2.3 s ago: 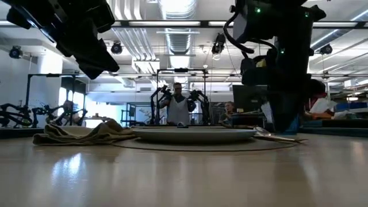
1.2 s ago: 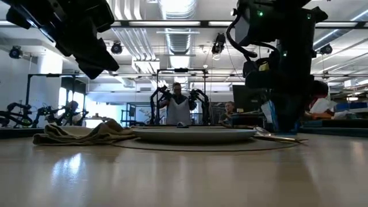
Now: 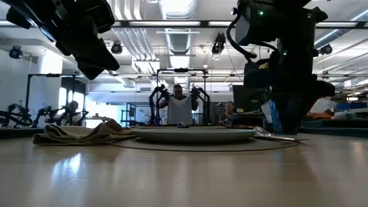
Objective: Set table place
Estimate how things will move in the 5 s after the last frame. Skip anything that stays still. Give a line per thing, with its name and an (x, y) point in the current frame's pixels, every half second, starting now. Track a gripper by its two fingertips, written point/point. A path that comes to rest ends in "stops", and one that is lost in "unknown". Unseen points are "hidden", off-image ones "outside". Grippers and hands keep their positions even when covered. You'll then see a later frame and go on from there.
blue translucent cup: (284, 116) (284, 116) (284, 116) (284, 116) (284, 116) (285, 116) (266, 114) (251, 113) stops
metal table knife: (277, 139) (270, 139) (265, 139) stops
left gripper: (91, 80)/(117, 70) (91, 80)/(117, 70) (91, 79)/(117, 70) (95, 78)/(123, 66) (95, 79)/(124, 71) (95, 81)/(122, 74) (95, 81)/(122, 73) (92, 77)/(118, 66) (79, 55)/(99, 32) (74, 42)/(89, 10) (86, 63)/(99, 32)
right gripper: (285, 135)/(294, 134) (279, 140)/(286, 140) (292, 95)/(296, 95) (278, 90)/(281, 90) (269, 95)/(277, 91) (277, 111)/(284, 106) (258, 109)/(265, 104) (246, 98)/(252, 92) (260, 48)/(262, 42) (277, 11)/(287, 6) (270, 30)/(307, 39)

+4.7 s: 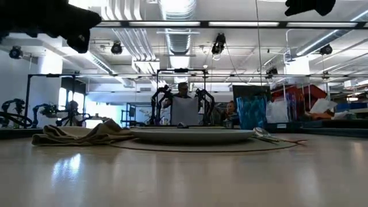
left gripper: (84, 52)/(101, 20) (88, 71)/(98, 40) (103, 78)/(117, 49) (95, 72)/(105, 41) (87, 67)/(93, 32) (79, 61)/(81, 23) (76, 67)/(85, 33) (73, 72)/(89, 44) (72, 75)/(87, 48) (72, 76)/(81, 47) (72, 77)/(77, 47)
right gripper: (287, 16)/(323, 16) (259, 39)/(296, 55) (254, 71)/(287, 89) (263, 70)/(295, 89) (273, 69)/(302, 88) (282, 67)/(309, 88) (285, 69)/(310, 90) (287, 71)/(311, 92) (288, 72)/(311, 93) (288, 74)/(310, 93) (291, 68)/(309, 89)

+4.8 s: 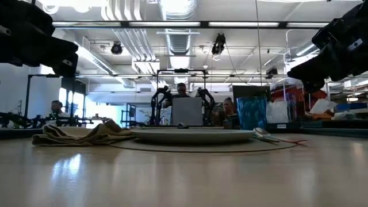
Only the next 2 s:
right gripper: (287, 74)/(310, 93) (296, 58)/(308, 83) (299, 49)/(307, 77) (295, 52)/(306, 80) (296, 52)/(308, 83)

